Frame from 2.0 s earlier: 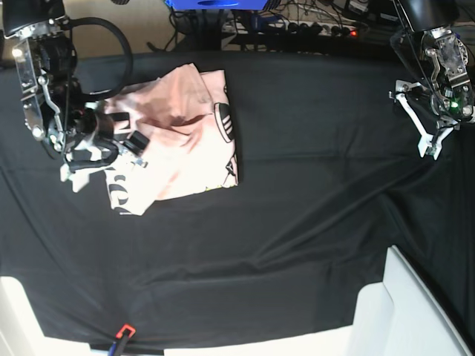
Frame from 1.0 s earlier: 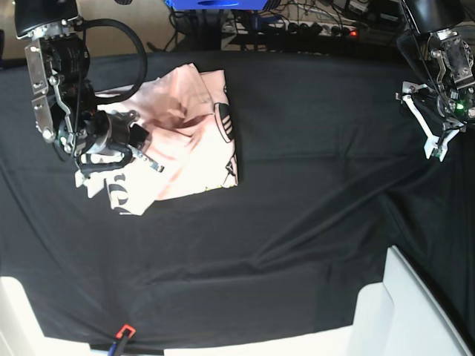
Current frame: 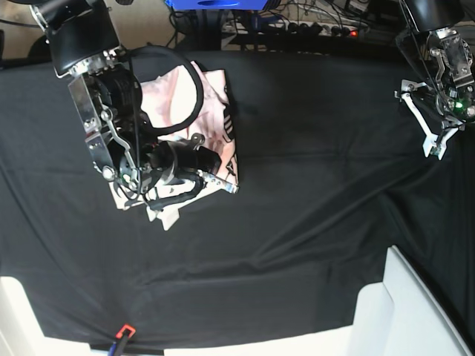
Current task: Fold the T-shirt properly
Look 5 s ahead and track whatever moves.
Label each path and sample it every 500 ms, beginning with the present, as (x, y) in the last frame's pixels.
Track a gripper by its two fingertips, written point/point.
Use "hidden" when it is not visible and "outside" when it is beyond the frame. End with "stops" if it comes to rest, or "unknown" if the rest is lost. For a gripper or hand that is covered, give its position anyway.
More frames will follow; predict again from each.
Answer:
robot's left gripper: (433, 109)/(404, 102) (433, 109)/(404, 101) (432, 110)/(404, 102) (433, 109)/(404, 101) (432, 111)/(404, 103) (433, 118)/(404, 110) (403, 121)/(375, 109) (407, 123)/(379, 109) (411, 123)/(383, 110) (408, 130)/(380, 116) (377, 145)/(350, 135)
robot's right gripper: (216, 166)/(214, 166) (223, 173)/(221, 172) (236, 177)/(235, 176) (274, 180)/(253, 173) (170, 172)/(160, 164) (151, 113)/(139, 100) (147, 109)/(136, 96) (156, 102)/(145, 88) (166, 81)/(165, 80) (178, 86)/(167, 72) (134, 103)/(120, 87)

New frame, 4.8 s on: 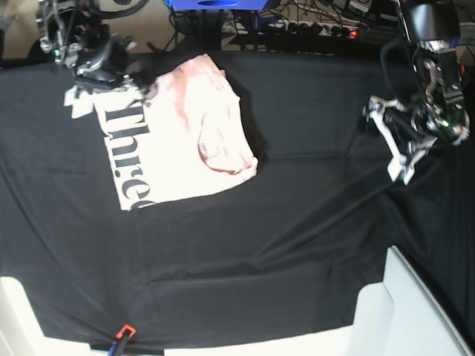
pale pink T-shirt with black lettering: (177, 137) (177, 137) (177, 137) (177, 137) (177, 137) (176, 138) (171, 142) (169, 142) (179, 146) (220, 164) (240, 179)
robot's left gripper: (390, 134)/(362, 124) (325, 146)/(296, 133) (302, 126)/(269, 114) (262, 122)/(230, 114) (246, 121)/(217, 109) (226, 118)/(198, 109) (202, 129)/(173, 120) (195, 135)/(175, 129) (196, 125)/(193, 124) (270, 159)/(266, 156) (301, 199)/(299, 194)
robot's right gripper: (153, 96)/(139, 79) (128, 114)/(114, 98) (123, 144)/(108, 128) (124, 142)/(109, 126) (124, 142)/(109, 125) (125, 140)/(109, 124) (125, 139)/(110, 123) (125, 139)/(110, 123) (124, 140)/(109, 124) (123, 145)/(108, 129) (124, 147)/(108, 131)

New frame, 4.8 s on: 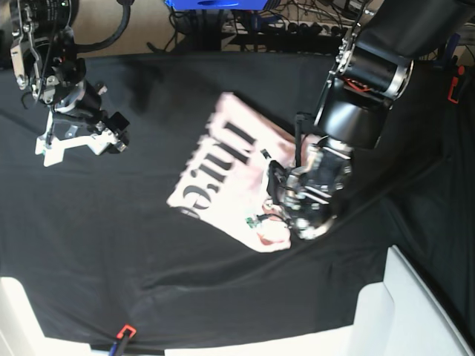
pale pink T-shirt with black lettering: (245, 175) (234, 186) (227, 195) (235, 199) (235, 201) (239, 202) (239, 202) (239, 203) stops
robot's left gripper: (287, 181)/(284, 177) (268, 219)/(266, 214) (245, 219)/(243, 214) (254, 221)/(252, 216) (262, 247)/(247, 210) (271, 297)/(251, 257) (286, 213)/(286, 213) (290, 198)/(290, 198) (281, 190)/(280, 190) (290, 193)/(290, 193) (286, 178)/(286, 178)
robot's right gripper: (123, 147)/(108, 131) (123, 147)/(107, 131) (123, 147)/(108, 131) (123, 147)/(108, 131) (124, 145)/(108, 129) (125, 145)/(109, 129) (126, 140)/(110, 124) (127, 134)/(112, 117) (140, 138)/(123, 124) (189, 161)/(189, 160) (214, 161)/(214, 161)

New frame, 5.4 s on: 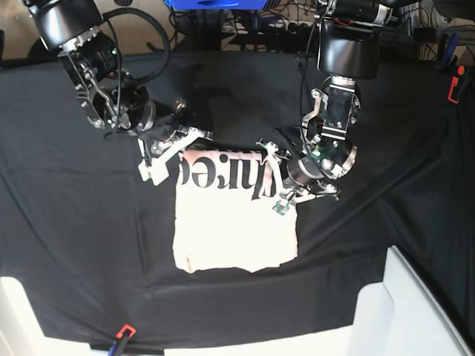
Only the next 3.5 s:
robot's left gripper: (283, 172)/(282, 172) (307, 194)/(307, 194) (365, 137)/(365, 136) (381, 90)/(381, 90) (388, 50)/(388, 50) outside outside outside
robot's right gripper: (207, 141)/(207, 140) (207, 166)/(207, 166) (159, 129)/(159, 129) (130, 95)/(130, 95) (99, 51)/(99, 51) (98, 8)/(98, 8) outside outside

